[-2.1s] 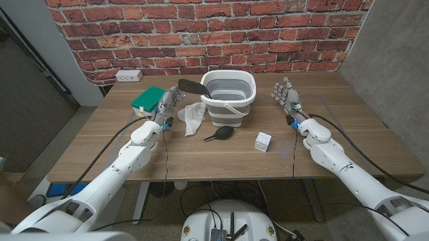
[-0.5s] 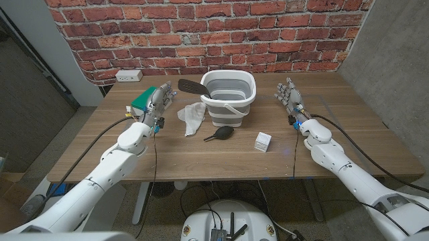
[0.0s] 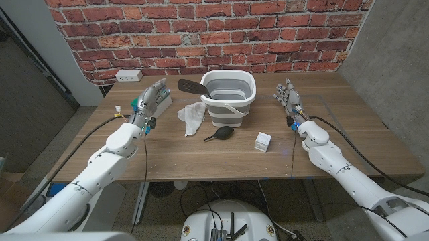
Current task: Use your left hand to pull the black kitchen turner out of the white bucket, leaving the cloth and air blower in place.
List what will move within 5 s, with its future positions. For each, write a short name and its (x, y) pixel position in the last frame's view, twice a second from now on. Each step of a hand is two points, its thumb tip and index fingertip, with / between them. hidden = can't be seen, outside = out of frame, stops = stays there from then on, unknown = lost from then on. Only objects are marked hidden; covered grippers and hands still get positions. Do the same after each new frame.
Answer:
left robot hand: (164, 79)/(166, 82) (160, 76)/(161, 77) (161, 74)/(161, 72) (162, 82)/(166, 70) (167, 91)/(171, 69) (174, 96)/(178, 70) (177, 99)/(183, 74) (179, 101)/(187, 77) (181, 102)/(192, 79) (184, 100)/(195, 81) (186, 98)/(198, 84)

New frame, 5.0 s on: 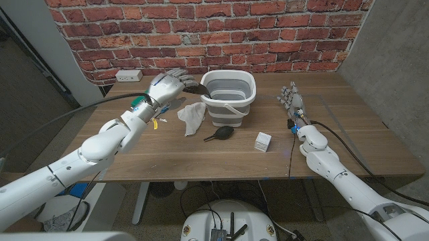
black kitchen turner: (203, 94) (203, 94) (203, 94) (203, 94) (203, 94) (203, 94) (203, 94) (204, 92) (206, 89) (208, 86) (209, 83)
left robot hand: (186, 98)/(198, 84) (188, 96)/(199, 86) (190, 94)/(200, 87) (190, 93)/(200, 89) (190, 92)/(199, 89) (190, 92)/(200, 88) (191, 90)/(200, 87) (192, 87)/(201, 83) (194, 82)/(203, 78) (197, 77)/(206, 74) (199, 73)/(208, 70)

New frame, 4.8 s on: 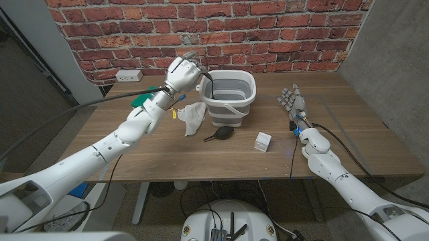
black kitchen turner: (208, 84) (210, 82) (212, 79) (215, 76) (215, 74) (211, 73) (207, 68) (201, 60) (193, 51) (183, 41) (174, 36)
left robot hand: (198, 75)/(207, 72) (199, 72)/(208, 69) (200, 69)/(209, 65) (202, 65)/(210, 61) (200, 63)/(207, 57) (194, 62)/(202, 55) (190, 57)/(198, 50) (182, 49)/(190, 42) (172, 39)/(180, 33) (161, 29)/(169, 22) (152, 22)/(161, 14)

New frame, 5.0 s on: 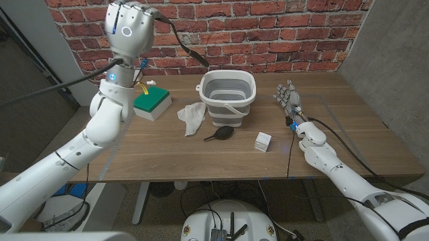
black kitchen turner: (173, 36) (164, 35) (159, 40) (157, 48) (157, 55) (159, 61) (161, 66) (163, 70) (163, 73) (164, 78) (165, 82)
left robot hand: (151, 21)/(160, 13) (144, 18)/(153, 9) (138, 22)/(147, 14) (136, 30)/(145, 22) (135, 40)/(143, 31) (136, 51)/(143, 42) (137, 60)/(143, 52) (140, 68)/(143, 60) (142, 74)/(142, 67) (144, 81)/(141, 74) (145, 86)/(141, 82)

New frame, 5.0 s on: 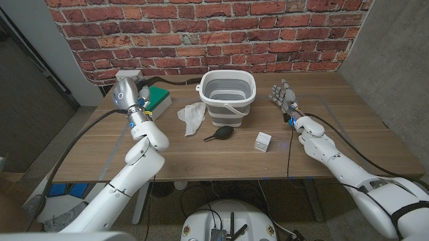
black kitchen turner: (165, 82) (166, 88) (168, 93) (171, 98) (174, 102) (175, 107) (177, 115) (179, 123) stops
left robot hand: (145, 86)/(141, 82) (148, 91)/(143, 86) (152, 93)/(145, 89) (156, 98)/(148, 94) (160, 102)/(151, 99) (161, 102)/(156, 105) (161, 101)/(161, 108) (163, 100)/(164, 105) (167, 99)/(166, 98) (171, 98)/(168, 92) (174, 93)/(171, 87)

